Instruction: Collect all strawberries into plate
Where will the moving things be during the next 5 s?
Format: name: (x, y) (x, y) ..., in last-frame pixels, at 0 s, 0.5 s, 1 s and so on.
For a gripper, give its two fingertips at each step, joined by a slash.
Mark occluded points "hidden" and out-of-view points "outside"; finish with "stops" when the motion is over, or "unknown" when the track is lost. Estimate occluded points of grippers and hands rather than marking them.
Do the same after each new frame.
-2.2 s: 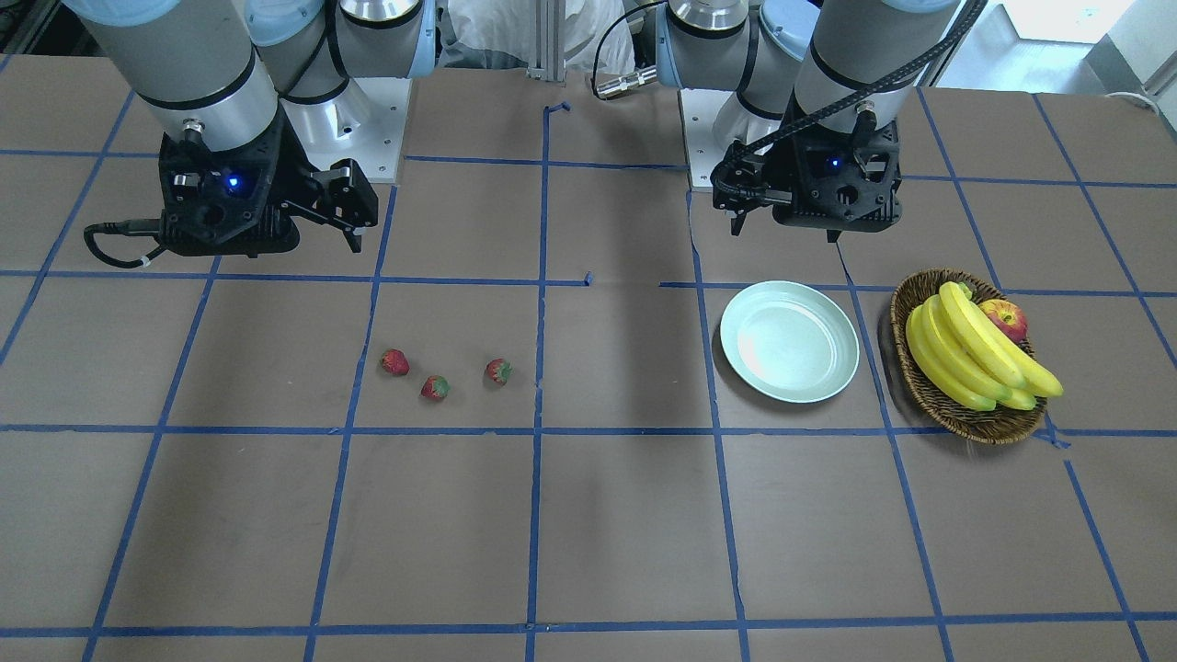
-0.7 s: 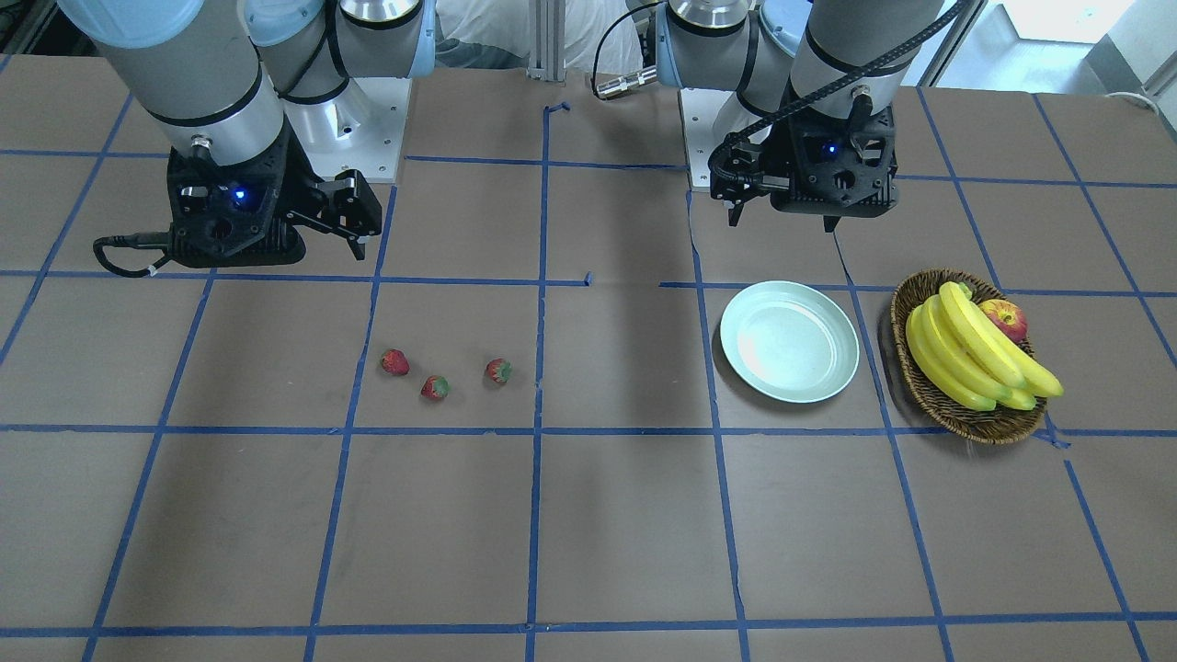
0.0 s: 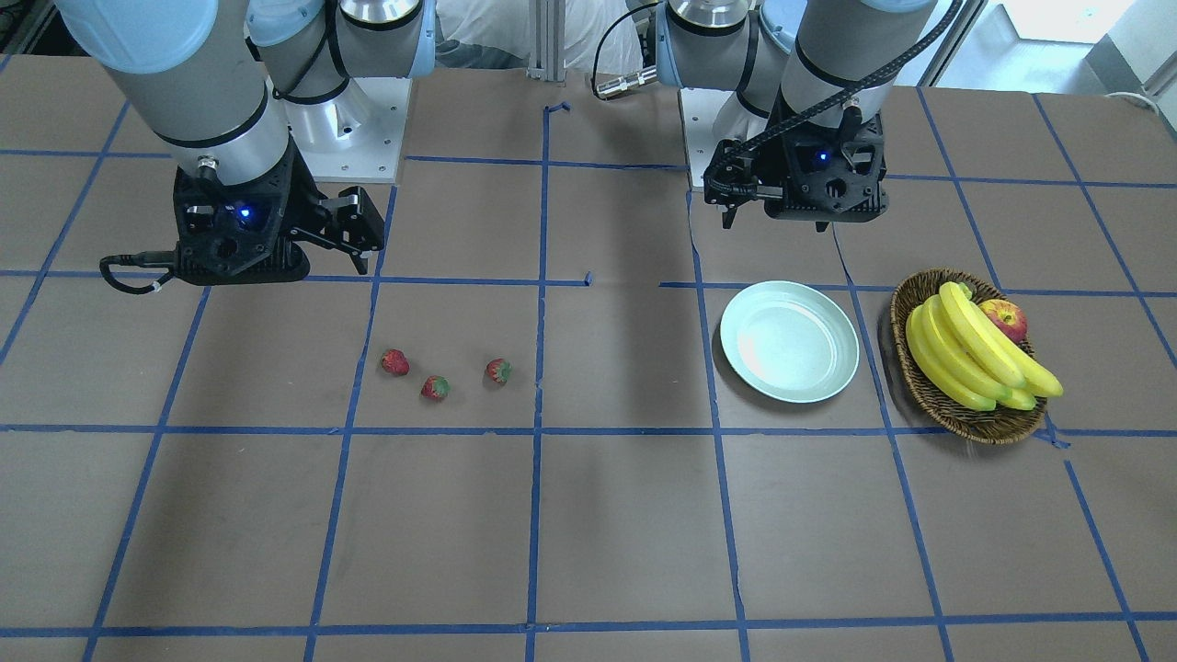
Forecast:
robot's right gripper: (361, 267)/(268, 272) (370, 305)/(280, 310) (401, 370)/(322, 377) (433, 379)/(360, 393) (447, 379)/(381, 402) (457, 376)/(397, 399) (465, 374)/(407, 398) (464, 370)/(407, 393) (462, 369)/(410, 390) (454, 378)/(419, 393) (447, 385)/(421, 395)

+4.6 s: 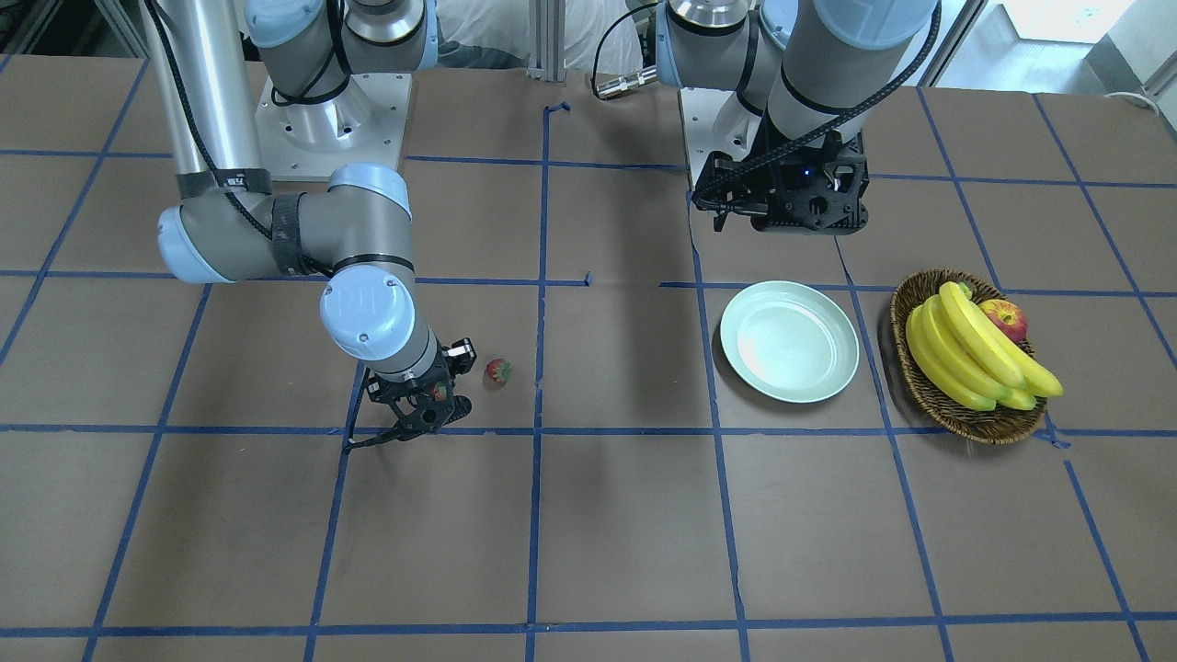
green-capped strawberry: (434, 388) hidden hidden hidden hidden hidden hidden hidden (576, 377) stops
robot's left gripper: (802, 227)/(721, 225) (803, 227)/(722, 226) (802, 227)/(721, 225) (817, 227)/(735, 226) (852, 228)/(767, 231) (857, 228)/(773, 232) (855, 228)/(771, 231) (854, 227)/(771, 231) (850, 228)/(767, 231) stops
robot's right gripper: (452, 380)/(421, 392) (445, 386)/(420, 396) (438, 396)/(410, 406) (481, 389)/(454, 399) (545, 361)/(520, 369) (587, 363)/(563, 372) (597, 371)/(571, 381) (607, 356)/(547, 378) (547, 351)/(483, 372) (520, 336)/(464, 366) (519, 339)/(467, 371)

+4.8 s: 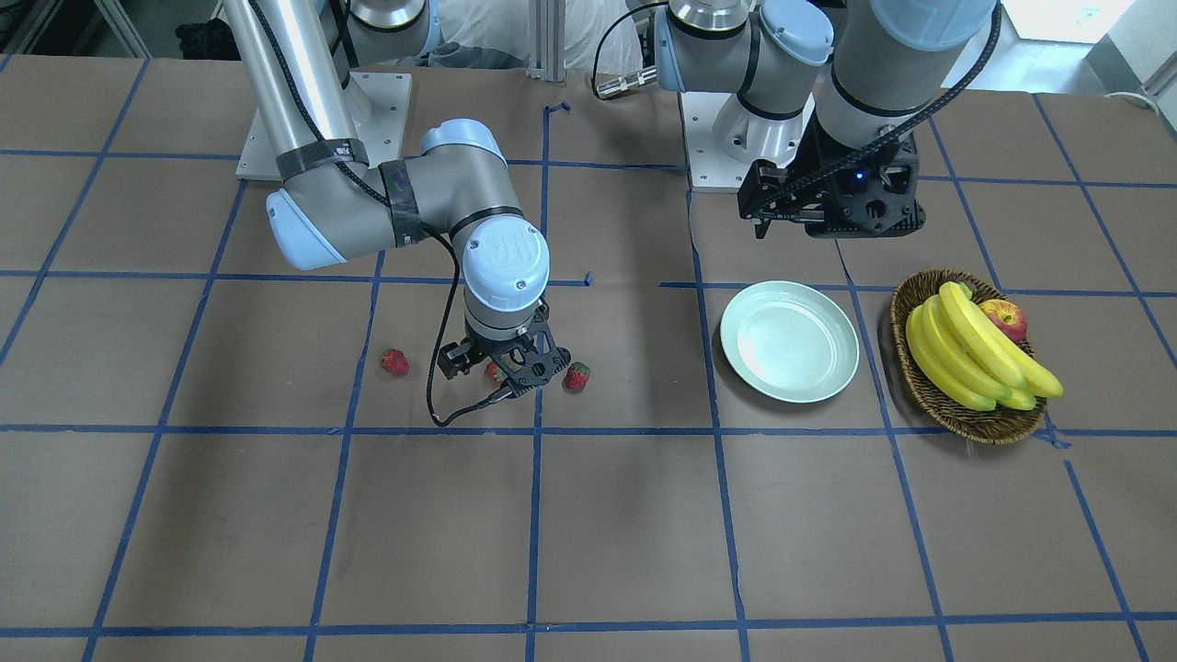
green-capped strawberry: (497, 371) hidden hidden hidden hidden hidden hidden hidden hidden (655, 408) (655, 408)
robot's right gripper: (519, 335)/(465, 367) (521, 351)/(471, 381) (512, 360)/(480, 380) (505, 370)/(486, 380) (520, 366)/(498, 374) (575, 351)/(553, 358) (614, 358)/(594, 366) (627, 360)/(606, 368) (638, 353)/(598, 369) (618, 333)/(555, 355) (509, 331)/(439, 354)

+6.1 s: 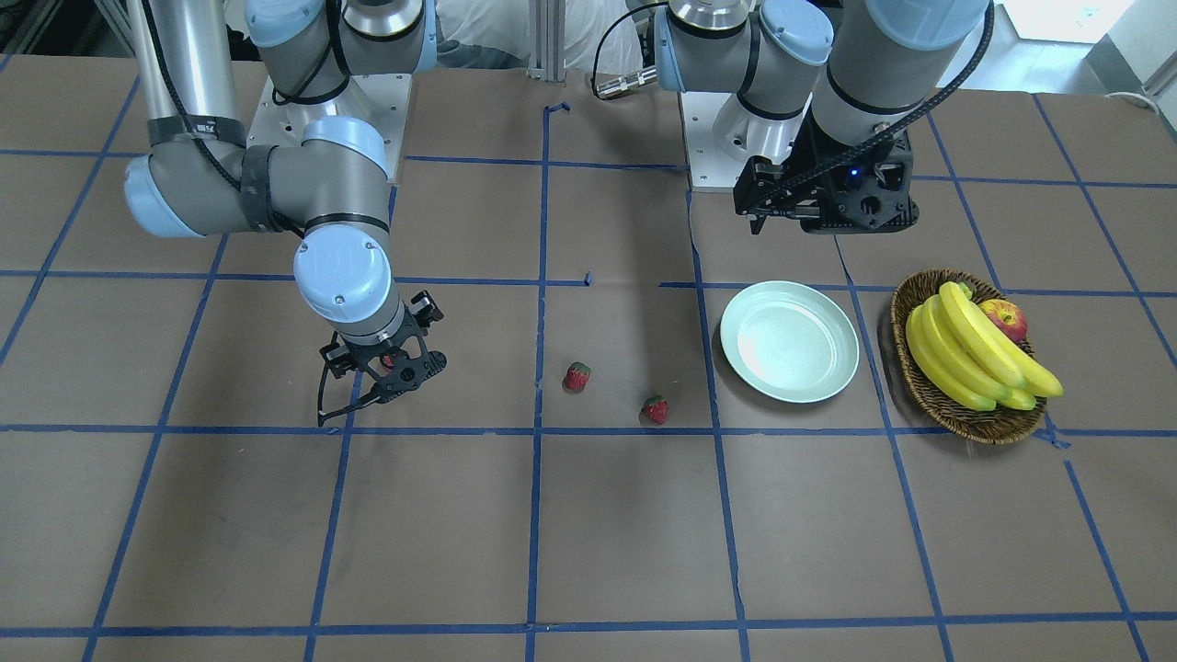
robot's right gripper: (420, 332)/(362, 364) (429, 347)/(375, 379) (396, 361)/(375, 372) (392, 368)/(371, 379) (423, 388)/(399, 398) (534, 385)/(510, 394) (624, 381)/(602, 390) (637, 378)/(617, 387) (629, 374)/(609, 383) (639, 362)/(593, 382) (621, 349)/(560, 376)

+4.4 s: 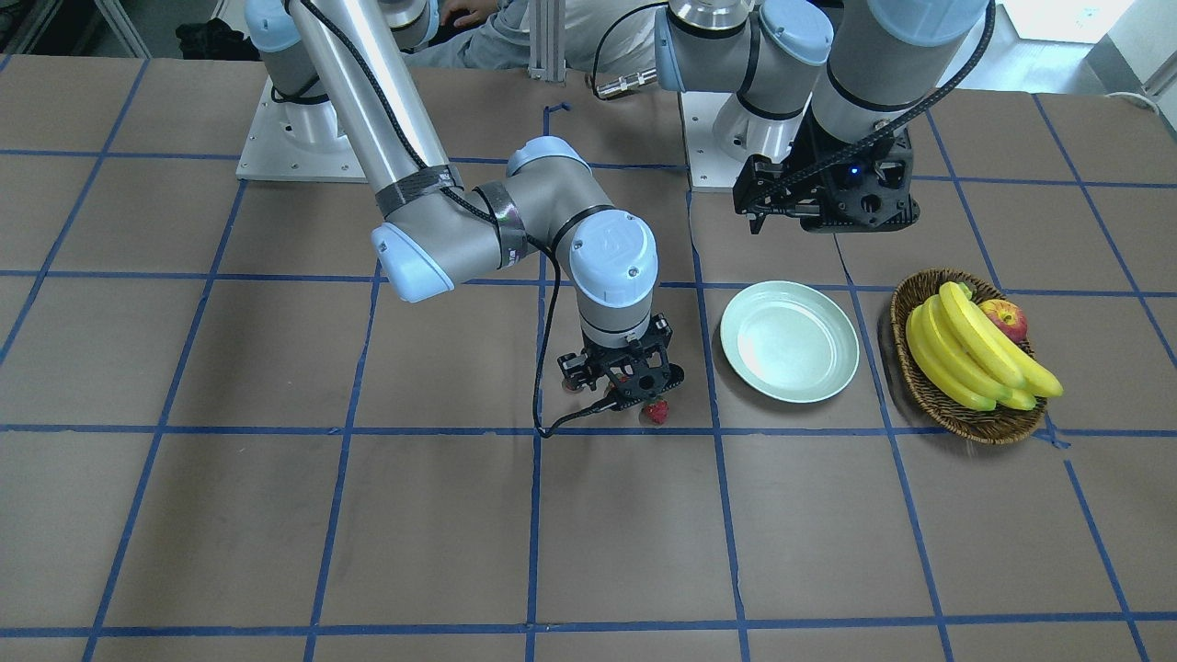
robot's left gripper: (838, 224)/(757, 228) (838, 224)/(757, 227) (841, 223)/(759, 226) (848, 228)/(765, 234) (842, 258)/(758, 265) (809, 298)/(730, 304) (767, 340)/(695, 344) (721, 372)/(654, 374) (705, 388)/(643, 392) (693, 393)/(636, 397) (687, 408)/(635, 413)
robot's right gripper: (636, 365)/(596, 382) (629, 350)/(569, 376) (532, 339)/(456, 358) (392, 327)/(303, 330) (333, 282)/(239, 277) (358, 238)/(266, 236) (366, 228)/(275, 227) stops

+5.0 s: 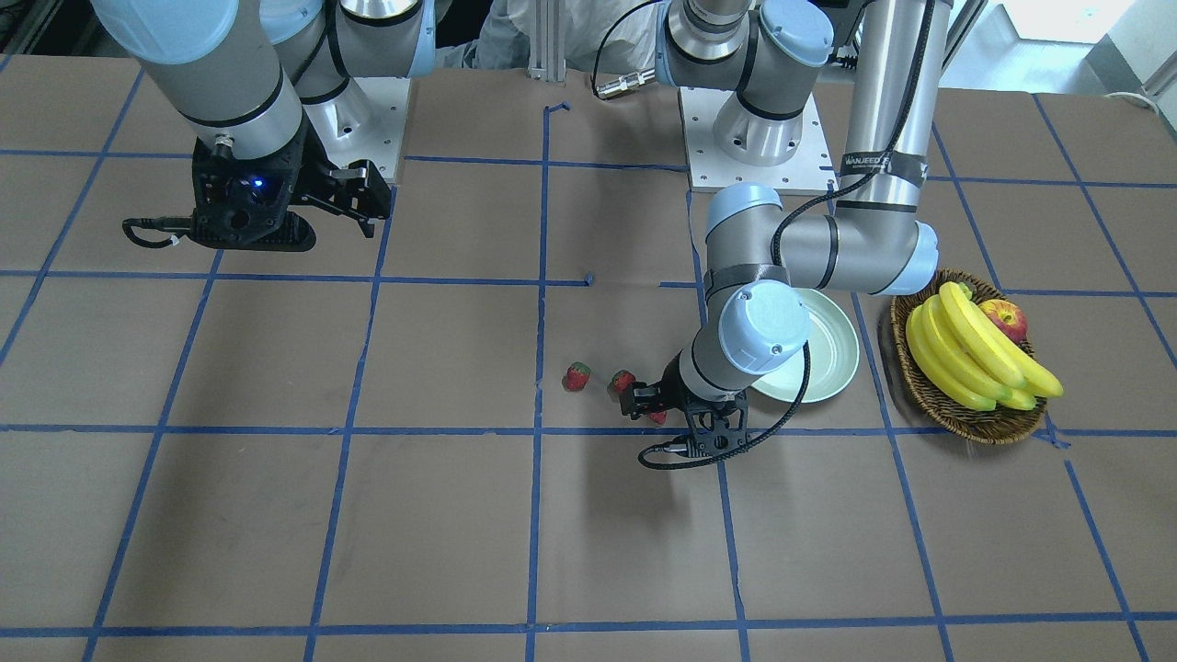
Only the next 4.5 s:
green-capped strawberry: (655, 408) (655, 408) (656, 408) hidden hidden hidden hidden hidden hidden (839, 329)
robot's left gripper: (687, 407)/(635, 412) (676, 413)/(642, 416) (672, 415)/(651, 417) (712, 407)/(689, 408) (791, 383)/(767, 381) (832, 354)/(809, 349) (835, 346)/(785, 335) (785, 366)/(722, 356) (714, 373)/(653, 381) (686, 366)/(632, 387)

